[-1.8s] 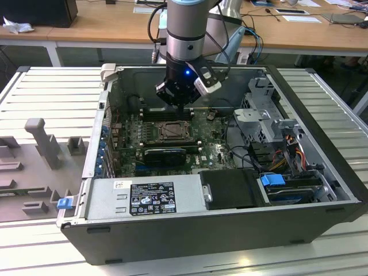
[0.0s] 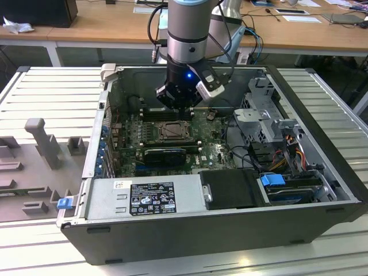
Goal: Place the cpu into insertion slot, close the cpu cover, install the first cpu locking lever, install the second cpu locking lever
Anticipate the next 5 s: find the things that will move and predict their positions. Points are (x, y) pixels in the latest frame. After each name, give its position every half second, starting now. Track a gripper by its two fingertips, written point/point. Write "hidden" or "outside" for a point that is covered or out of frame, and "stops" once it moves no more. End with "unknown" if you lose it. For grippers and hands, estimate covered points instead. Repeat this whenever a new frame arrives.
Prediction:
gripper: (181, 119)/(181, 119) (181, 120)/(181, 120) (181, 122)/(181, 122) (181, 124)/(181, 124) (181, 127)/(180, 127) (180, 127)/(180, 128) (180, 130)/(180, 130) (180, 133)/(180, 133) (175, 133)/(175, 133) (174, 134)/(174, 134) (168, 135)/(168, 135)

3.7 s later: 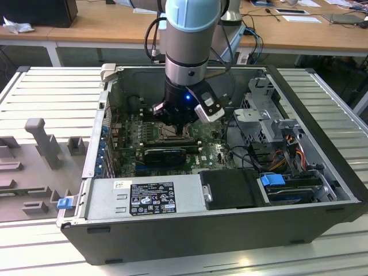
thin metal cpu locking lever: (172, 132) (172, 132) (172, 133) (172, 133) (172, 134) (172, 135) (171, 136) (171, 138) stops
gripper: (178, 133)/(177, 133) (174, 134)/(174, 134) (172, 134)/(172, 134) (167, 135)/(167, 135) (166, 138)/(166, 138) (164, 139)/(164, 139) (163, 139)/(163, 139) (162, 140)/(162, 140) (160, 140)/(159, 140) stops

